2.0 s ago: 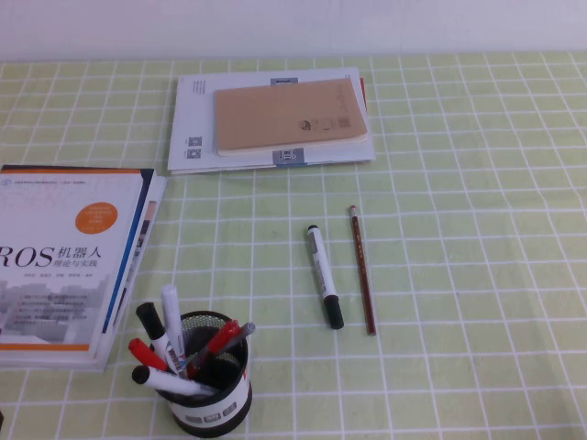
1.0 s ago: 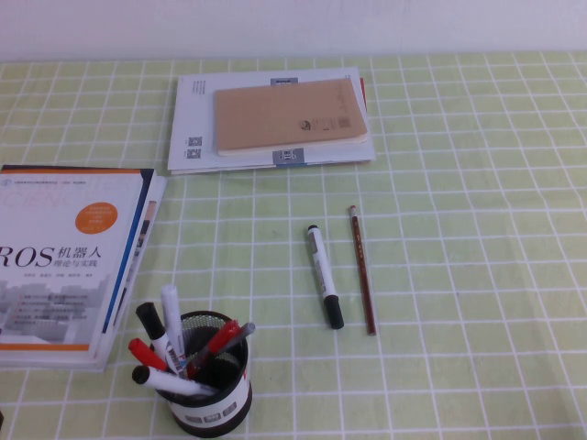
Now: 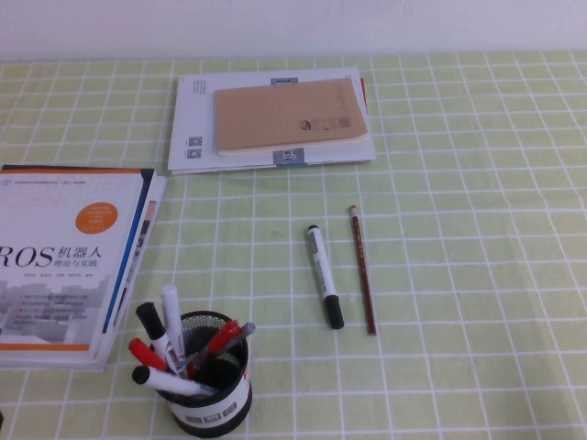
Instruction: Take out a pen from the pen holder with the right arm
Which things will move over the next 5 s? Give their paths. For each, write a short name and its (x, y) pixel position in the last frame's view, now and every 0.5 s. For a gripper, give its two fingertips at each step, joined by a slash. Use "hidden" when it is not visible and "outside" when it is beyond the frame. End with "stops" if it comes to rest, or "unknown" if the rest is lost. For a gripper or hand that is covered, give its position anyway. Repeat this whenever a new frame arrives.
black robot gripper: outside outside outside (476, 331)/(476, 315) (362, 334)/(369, 316) (280, 357)/(304, 328) (201, 410)/(231, 362) (139, 433)/(159, 384) (132, 405)/(160, 356) (132, 388)/(156, 347) (137, 382)/(152, 354)

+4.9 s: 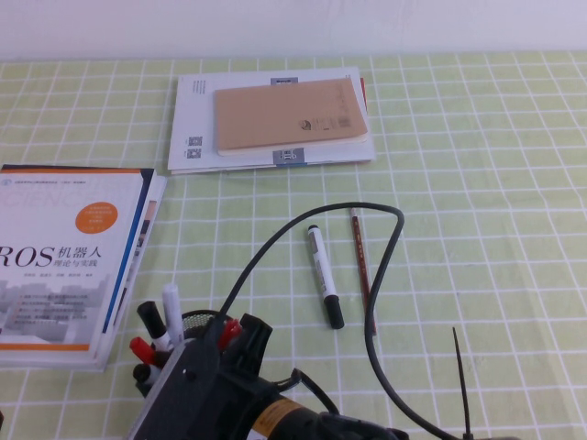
white marker with black cap: (187, 386) (188, 381) (184, 375) (181, 343) (256, 229) (351, 238) (349, 260) (346, 265) (342, 270) stops
black robot gripper: (137, 384)/(152, 355) (138, 374)/(153, 350) (132, 366)/(149, 340) (132, 312)/(152, 284) (206, 181)/(227, 157) (320, 202)/(320, 183) (313, 202)/(309, 186) (313, 212)/(306, 193) (313, 223)/(303, 199) (313, 228)/(301, 202) (373, 204)/(369, 186)

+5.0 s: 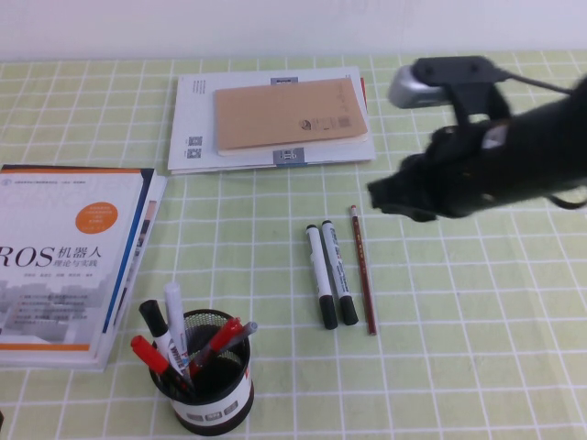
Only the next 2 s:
black robot gripper: (373, 204)/(369, 186) (490, 309)/(484, 289) outside outside outside

